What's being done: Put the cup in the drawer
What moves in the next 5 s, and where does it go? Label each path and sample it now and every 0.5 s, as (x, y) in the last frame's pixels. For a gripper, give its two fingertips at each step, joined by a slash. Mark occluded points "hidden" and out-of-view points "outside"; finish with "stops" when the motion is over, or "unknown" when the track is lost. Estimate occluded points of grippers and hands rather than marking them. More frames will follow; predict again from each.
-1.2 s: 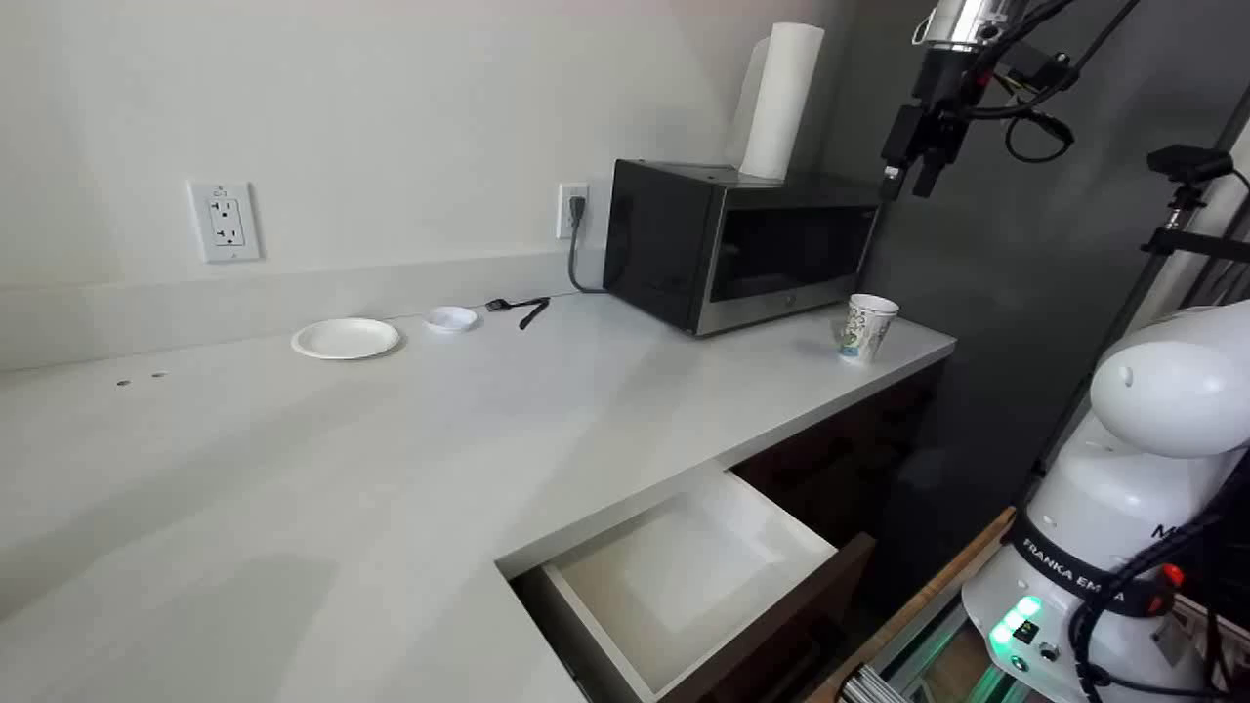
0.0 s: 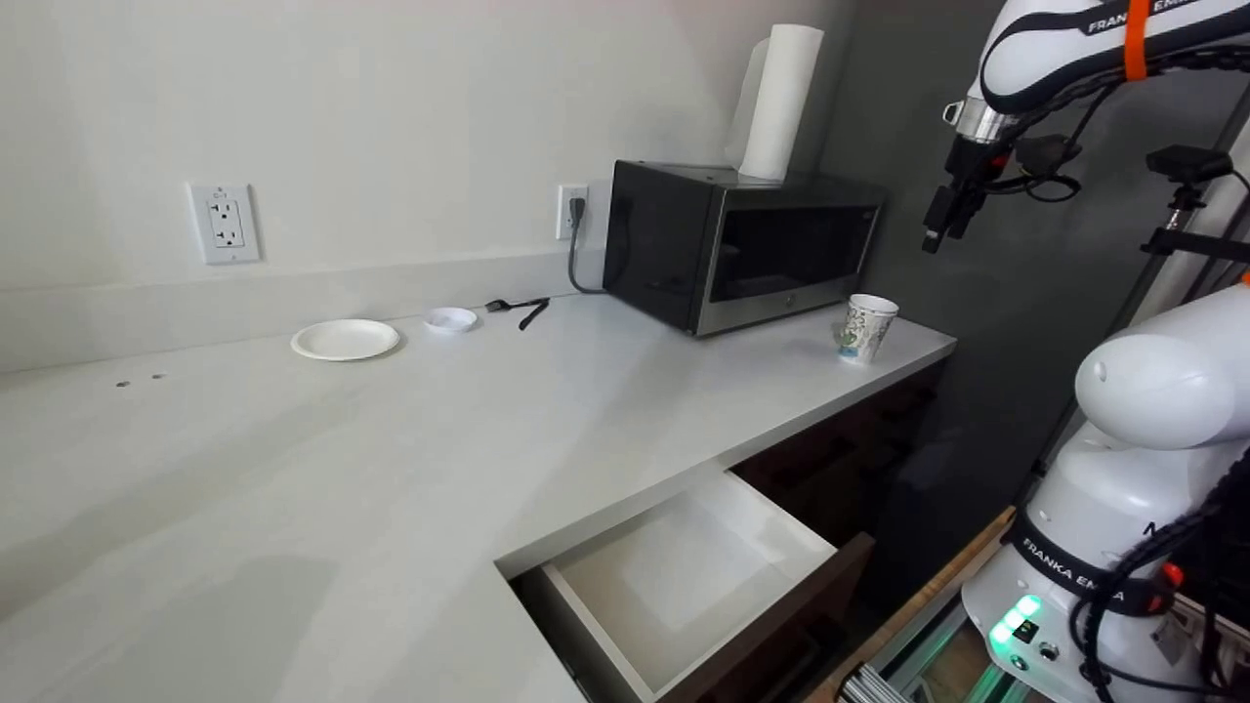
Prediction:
patterned paper cup: (865, 328) (865, 328) (865, 328) (865, 328) (865, 328) (865, 328) (869, 331) (874, 338) (861, 343) (829, 350) (751, 389)
gripper: (952, 238)/(929, 251) (935, 269)/(914, 283) (877, 315)/(864, 333) (866, 294)/(854, 314) (879, 297)/(863, 316) (864, 324)/(855, 334) (861, 323)/(860, 324) (876, 338)/(876, 339) (880, 328)/(881, 328) (847, 345)/(849, 346) (773, 388)/(775, 389)

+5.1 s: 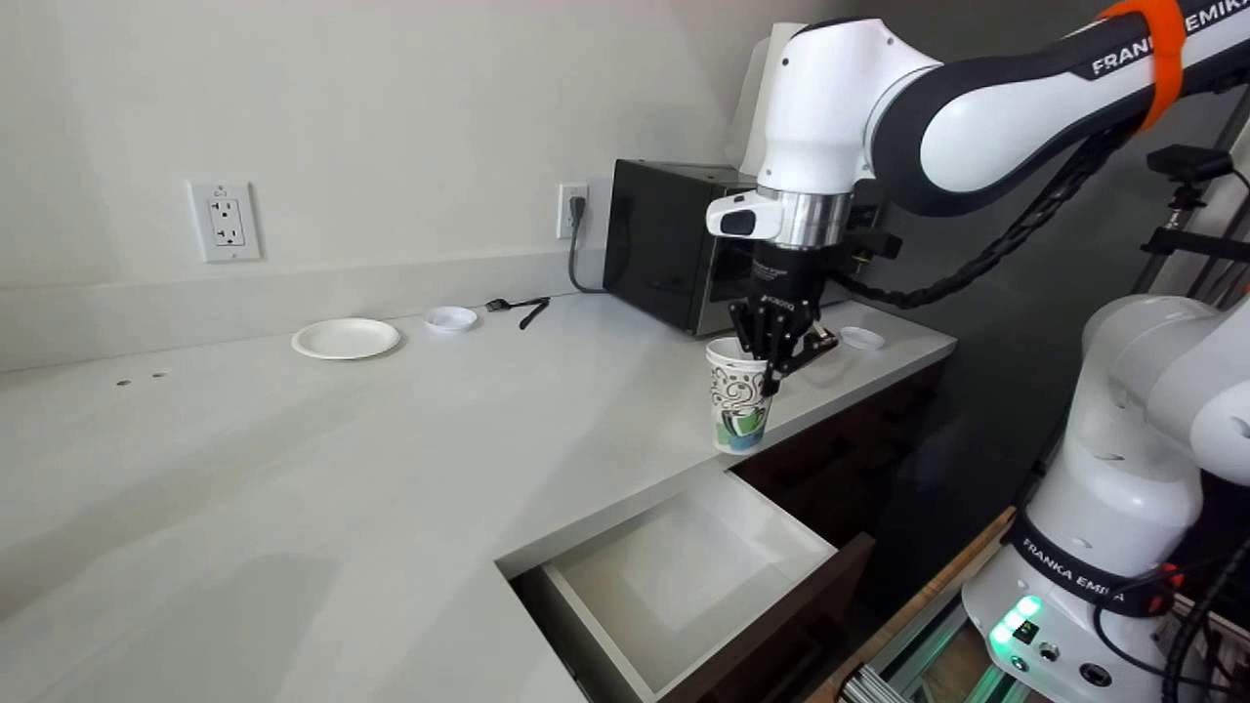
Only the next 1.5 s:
patterned paper cup: (740, 394) (724, 414) (746, 475) (725, 541)
gripper: (764, 391)/(767, 393) (751, 396)/(754, 398) (775, 465)/(778, 465) (767, 493)/(801, 491)

